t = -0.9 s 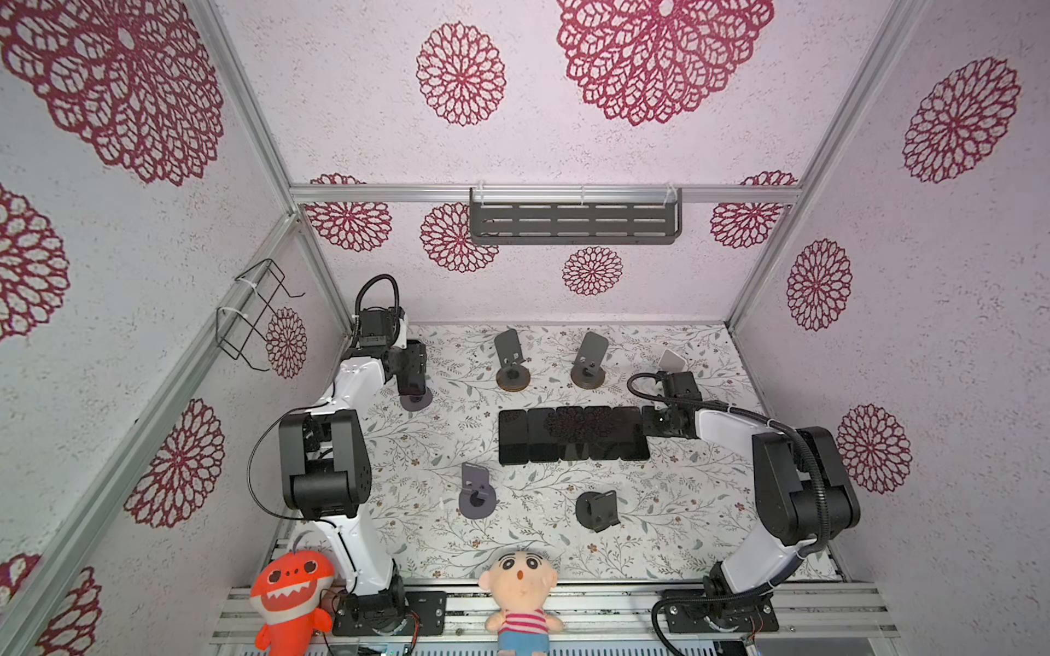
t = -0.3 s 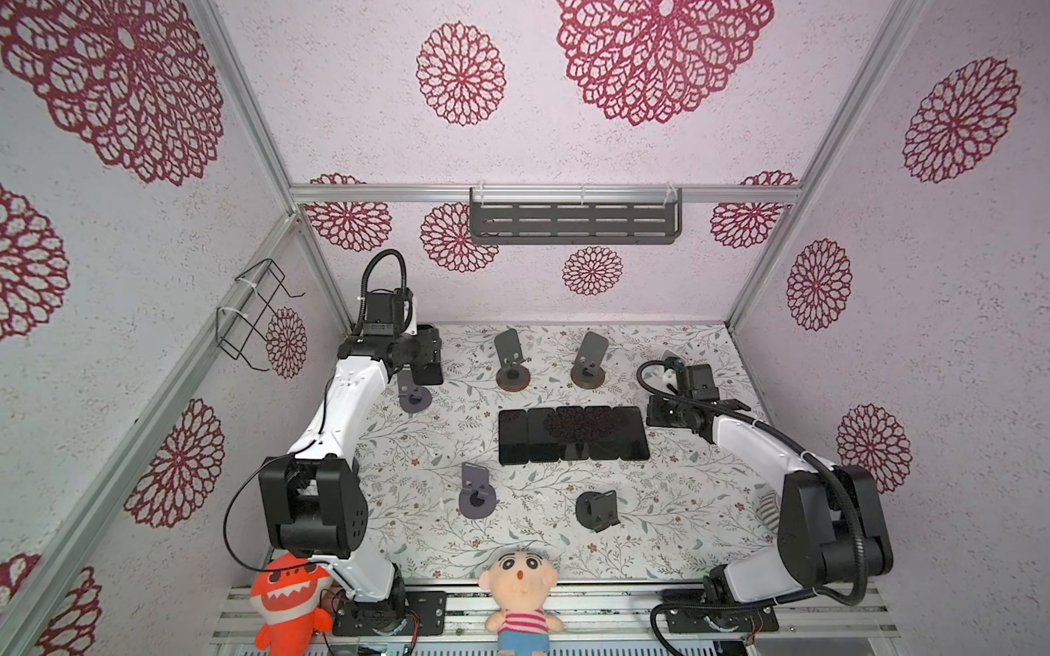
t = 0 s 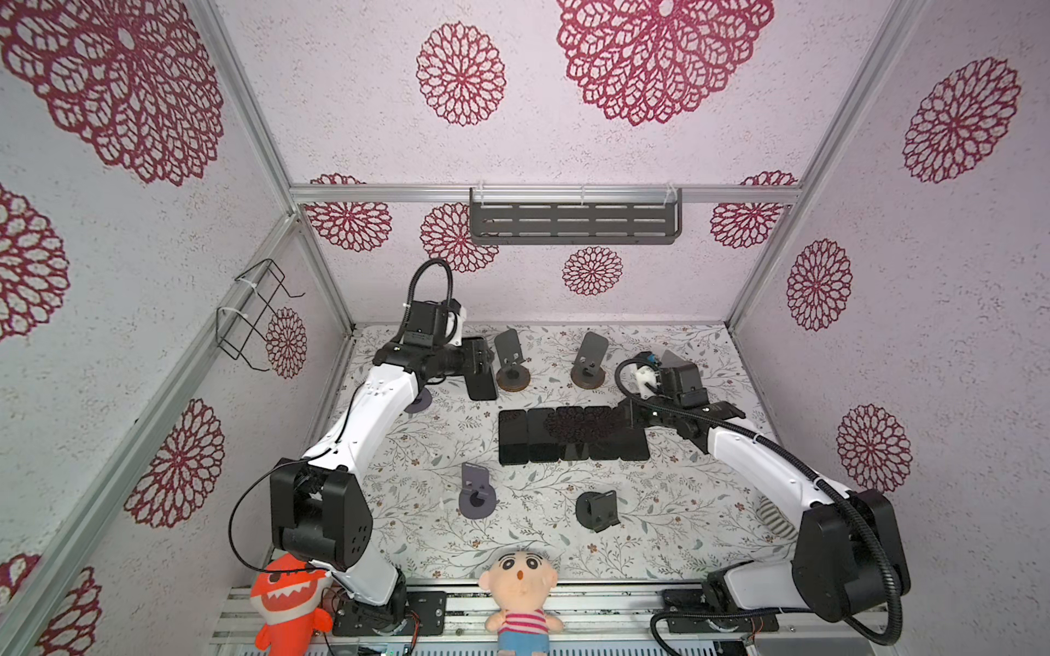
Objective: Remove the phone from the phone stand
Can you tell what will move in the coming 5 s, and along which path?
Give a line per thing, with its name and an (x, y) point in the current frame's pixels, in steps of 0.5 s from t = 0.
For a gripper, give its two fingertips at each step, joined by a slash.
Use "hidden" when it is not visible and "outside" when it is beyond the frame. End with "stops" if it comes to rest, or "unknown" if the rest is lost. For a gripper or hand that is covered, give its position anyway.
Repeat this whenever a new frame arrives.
black phone: (479, 369) (502, 380) (522, 390) (535, 387) (552, 377) (560, 373) (556, 369) (555, 371) (550, 377) (524, 396) (497, 419)
robot's left gripper: (463, 359)/(491, 356) (507, 382)/(532, 376) (513, 387)/(535, 379) (513, 388)/(540, 378) (528, 380)/(540, 376) (541, 378)/(551, 375) (547, 370)/(551, 369) (548, 370)/(549, 369) (543, 378)/(545, 377) (498, 378)/(500, 377) (477, 421)/(480, 420)
robot's right gripper: (618, 407)/(621, 406) (543, 407)/(556, 400) (536, 411)/(542, 409) (538, 408)/(540, 407) (576, 398)/(577, 398) (574, 391)/(575, 391) (572, 387)/(572, 387) (569, 388)/(569, 388) (581, 381)/(585, 382) (624, 388)/(637, 389) (649, 409)/(667, 410)

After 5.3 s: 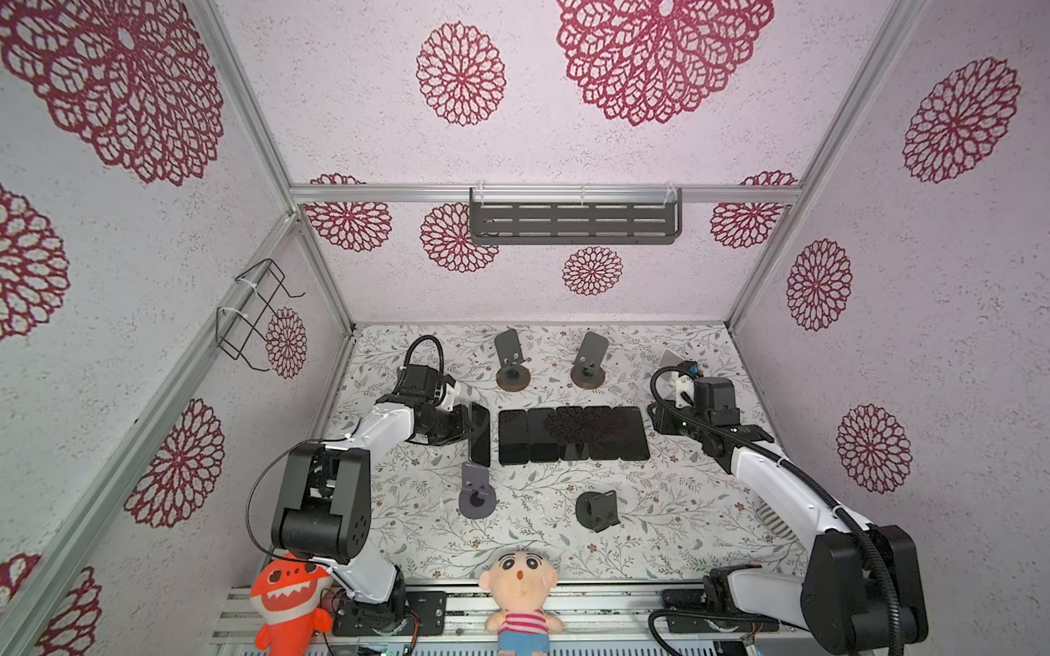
robot's left gripper: (475, 433)/(478, 432) (478, 433)/(481, 432) (482, 429)/(485, 428) (484, 428)/(487, 426) (475, 435)/(492, 428) (467, 437)/(494, 427) (433, 413)/(471, 406) (362, 425)/(405, 412) (363, 420)/(404, 409) (361, 412)/(402, 402) (356, 412)/(396, 399)
robot's right gripper: (649, 409)/(667, 410) (649, 409)/(667, 411) (649, 410)/(667, 411) (649, 410)/(667, 411) (649, 410)/(667, 411) (650, 410)/(668, 411) (658, 413)/(688, 416) (674, 429)/(716, 435) (676, 417)/(720, 423) (679, 413)/(722, 419) (686, 414)/(728, 423)

